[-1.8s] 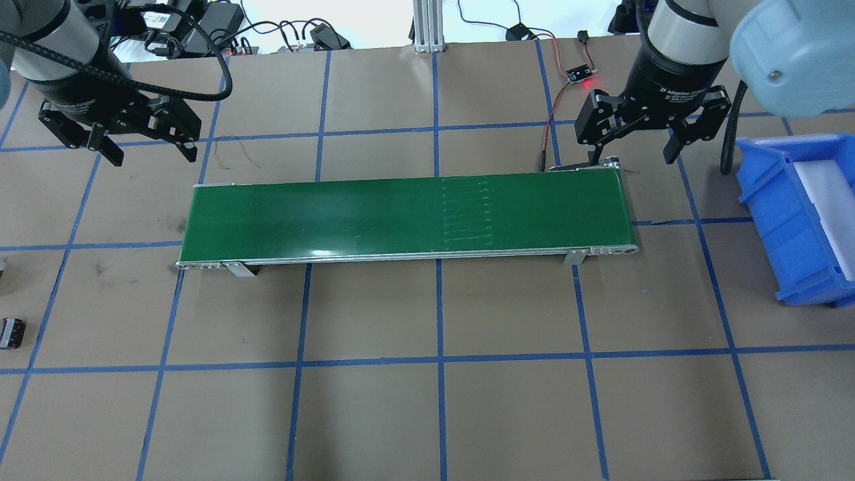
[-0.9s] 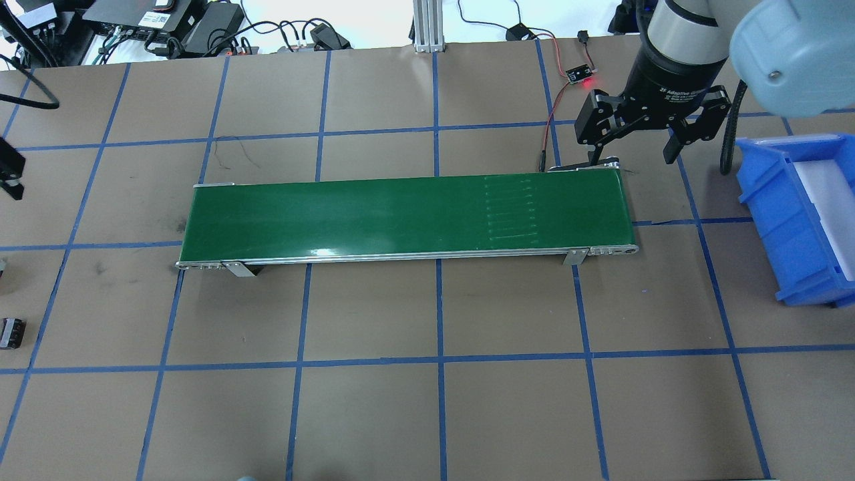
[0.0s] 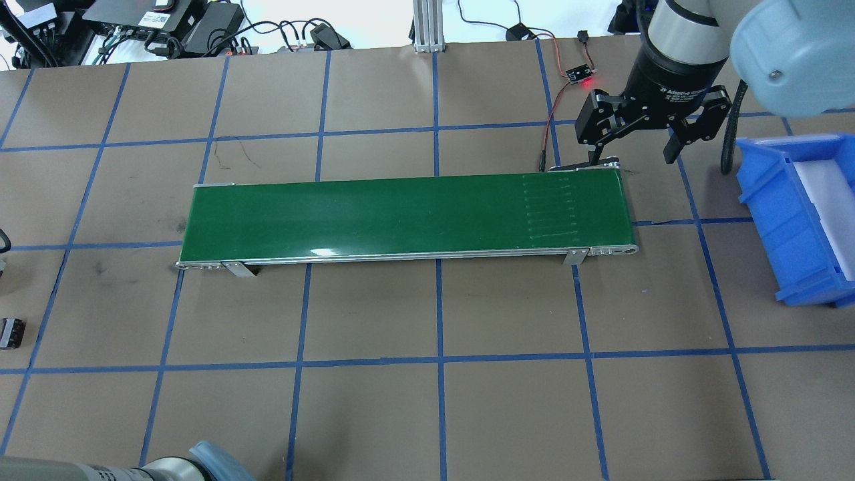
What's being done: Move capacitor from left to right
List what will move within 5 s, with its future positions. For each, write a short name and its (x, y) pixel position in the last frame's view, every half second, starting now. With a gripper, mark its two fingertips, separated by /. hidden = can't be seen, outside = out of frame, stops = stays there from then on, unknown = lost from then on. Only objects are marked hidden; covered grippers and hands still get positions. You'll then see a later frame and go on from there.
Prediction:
black cylindrical capacitor: (12, 333) (12, 333) (12, 333) (12, 333) (12, 333) (9, 333) (6, 334) (7, 324) (8, 307) (10, 291) (60, 274)
robot's left gripper: outside outside outside/(2, 319) outside/(13, 324) outside/(18, 328) outside/(18, 328) outside/(17, 328) outside/(14, 330) outside outside/(13, 291) (64, 248)/(86, 249)

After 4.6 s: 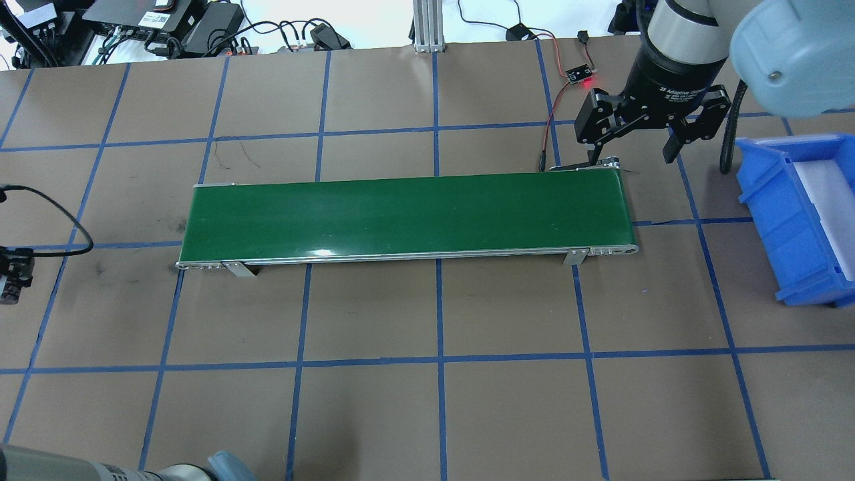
black cylindrical capacitor: (11, 289) (67, 272) (123, 255) (177, 239) (200, 227) (223, 216) (228, 213) (233, 211) (240, 206) (263, 206) (284, 206)
robot's left gripper: (1, 285)/(22, 284) (70, 247)/(92, 248) (122, 236)/(143, 237) (175, 233)/(194, 236) (209, 224)/(227, 226) (218, 213)/(236, 214) (223, 210)/(241, 209) (226, 210)/(243, 210) (222, 199)/(246, 199) (199, 184)/(247, 186) (164, 125)/(220, 126)

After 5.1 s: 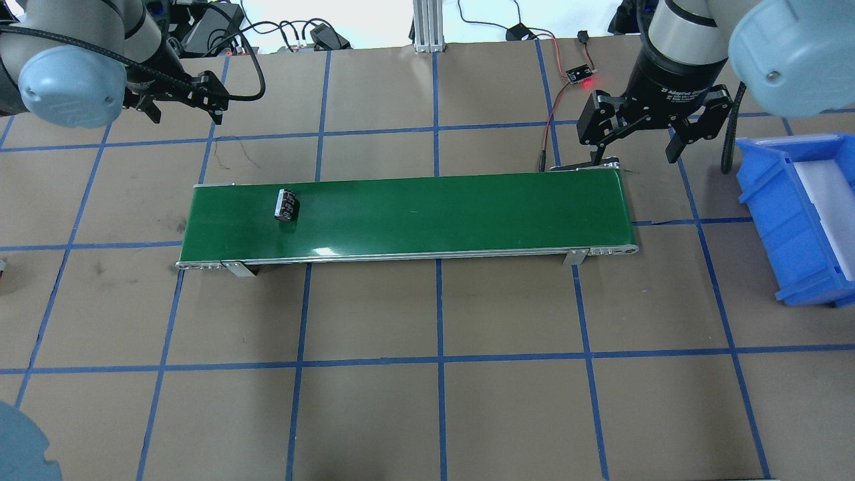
black cylindrical capacitor: (286, 206) (307, 205) (328, 204) (350, 203) (373, 202) (395, 201) (415, 200) (439, 198) (463, 198) (487, 197) (509, 195)
robot's left gripper: (160, 119)/(217, 120) (136, 101)/(199, 102) (183, 122)/(244, 117) (211, 131)/(270, 119) (210, 129)/(269, 117) (194, 149)/(257, 138) (173, 155)/(239, 146) (166, 155)/(234, 147) stops
robot's right gripper: (596, 160)/(666, 158) (591, 161)/(659, 159) (575, 167)/(634, 167) (550, 185)/(598, 188) (544, 187)/(590, 192) (544, 187)/(586, 193) (550, 190)/(592, 195) (556, 198)/(596, 203) (555, 200)/(596, 205) (550, 200)/(591, 207) (546, 201)/(586, 208)

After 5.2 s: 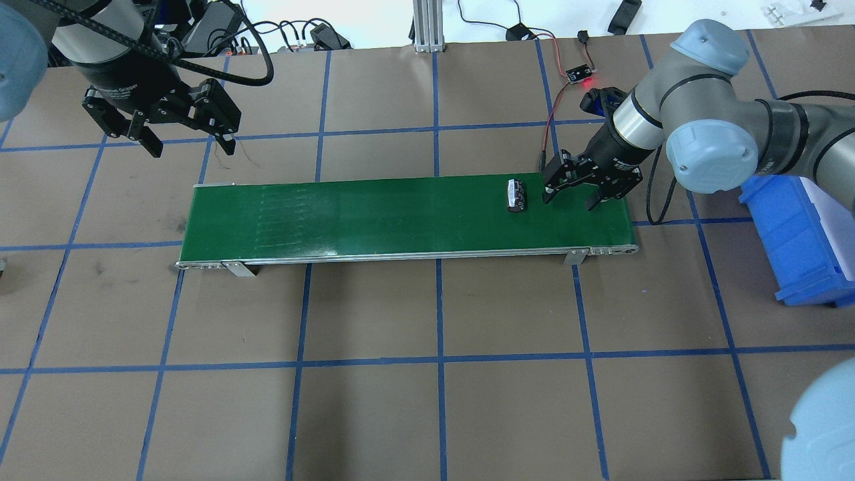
black cylindrical capacitor: (517, 195) (539, 195) (560, 195) (577, 195) (577, 194) (628, 170) (738, 162) (835, 177) (851, 195) (842, 208) (831, 207)
robot's right gripper: (546, 199)/(585, 206) (550, 194)/(590, 202) (551, 194)/(589, 201) (554, 195)/(584, 200) (565, 196)/(581, 199) (615, 173)/(632, 174) (720, 164)/(742, 162) (829, 181)/(852, 178) outside (841, 215)/outside (822, 213)/(840, 211)

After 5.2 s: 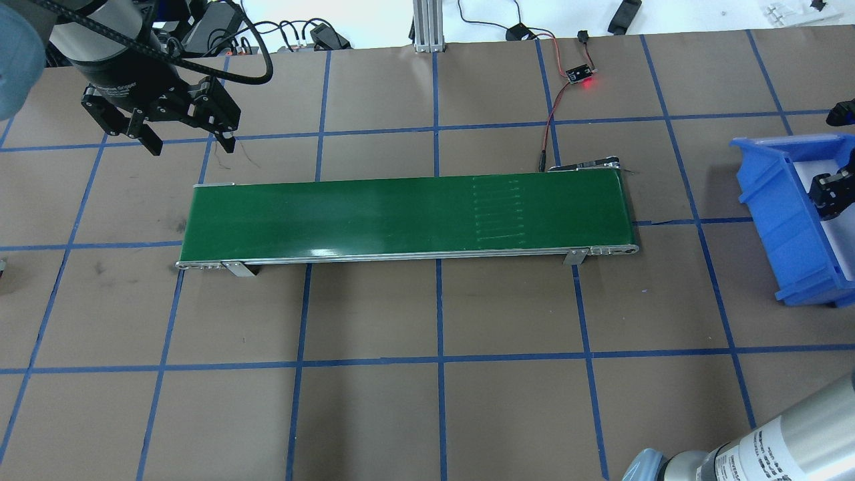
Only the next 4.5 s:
robot's right gripper: (819, 211)/(837, 209) (820, 209)/(842, 205) (837, 204)/outside outside outside (765, 120)/(840, 123) (654, 118)/(726, 124) (600, 129)/(671, 135) (589, 132)/(660, 138) (590, 132)/(660, 137)

